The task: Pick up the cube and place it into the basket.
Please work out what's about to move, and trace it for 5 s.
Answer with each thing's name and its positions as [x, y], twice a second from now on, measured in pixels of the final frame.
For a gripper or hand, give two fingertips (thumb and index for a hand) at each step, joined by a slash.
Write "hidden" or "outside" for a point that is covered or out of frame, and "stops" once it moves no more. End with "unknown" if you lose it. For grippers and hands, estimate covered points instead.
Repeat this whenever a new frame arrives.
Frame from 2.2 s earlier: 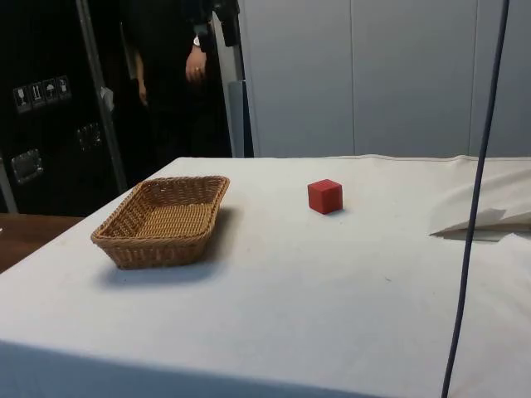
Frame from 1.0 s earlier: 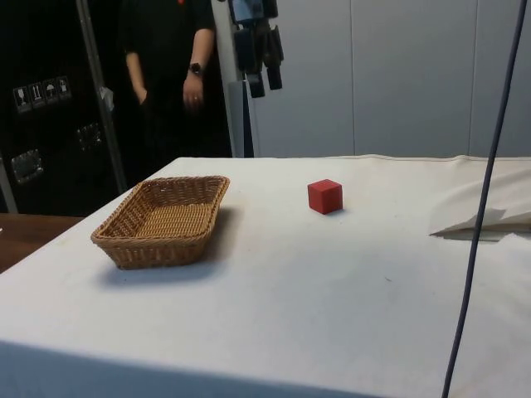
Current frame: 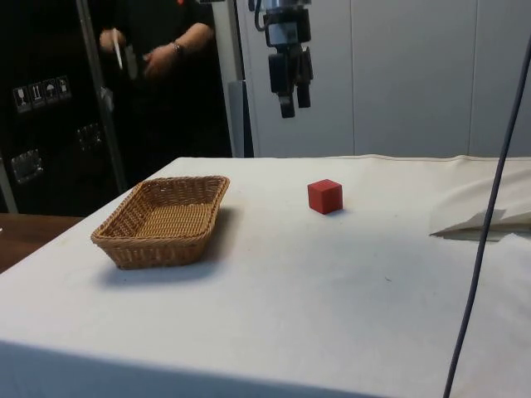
black robot gripper: [288, 116]/[304, 106] [290, 138]/[310, 124] [292, 153]/[315, 138] [293, 162]/[319, 146] [295, 170]/[323, 154] [297, 179]/[328, 162] [302, 188]/[333, 171] [308, 195]/[340, 177] [309, 199]/[342, 182] [309, 201]/[343, 182] [315, 201]/[340, 185]
human hand on the left: [119, 33]/[115, 42] [134, 7]/[128, 8] [134, 4]/[127, 7] [134, 4]/[127, 7] [133, 4]/[126, 5] [132, 5]/[125, 4] [131, 5]/[123, 5] [128, 6]/[120, 6] [127, 4]/[120, 3] [127, 3]/[120, 3] outside
human hand on the right: [144, 57]/[145, 73] [147, 3]/[134, 9] [146, 1]/[131, 7] [146, 1]/[130, 7] [145, 1]/[129, 7] [144, 1]/[128, 7] [143, 1]/[130, 7] [139, 1]/[126, 7] [138, 0]/[125, 4] [138, 0]/[125, 3] outside

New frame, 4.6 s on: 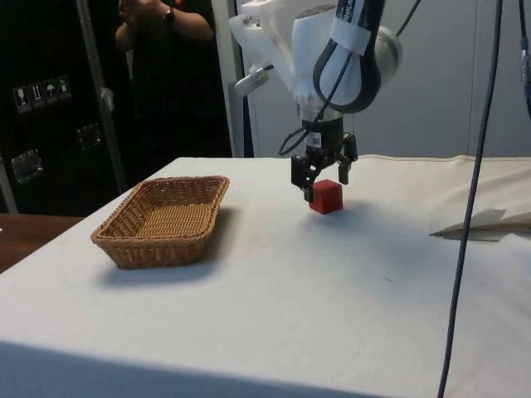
red cube: [325, 197] [328, 195] [329, 195] [329, 195] [328, 195] [327, 195] [327, 195] [327, 195] [324, 193] [311, 179] [291, 161]
black robot gripper: [309, 201]/[344, 182] [316, 201]/[339, 186] [318, 201]/[338, 187] [318, 201]/[338, 187] [312, 201]/[340, 184] [310, 199]/[340, 183] [314, 200]/[337, 186] [315, 201]/[336, 187] [313, 198]/[334, 184] [301, 184]/[322, 170] [280, 166]/[302, 153]

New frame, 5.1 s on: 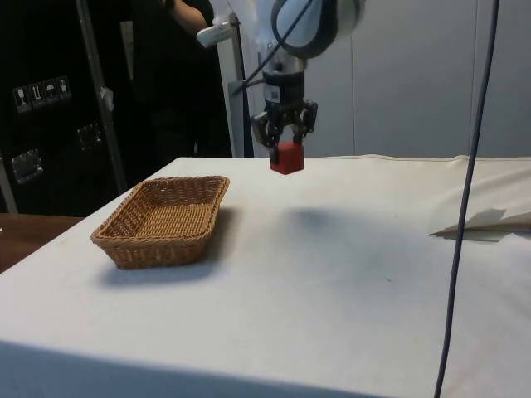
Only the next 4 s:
red cube: [287, 158] [266, 144] [242, 138] [220, 140] [200, 148] [182, 163] [181, 185] [182, 201] [174, 207]
black robot gripper: [275, 163]/[298, 150] [253, 148]/[278, 137] [228, 141]/[254, 129] [206, 144]/[232, 131] [185, 152]/[212, 140] [166, 167]/[194, 154] [166, 190]/[194, 177] [166, 206]/[194, 193] [159, 213]/[187, 198]

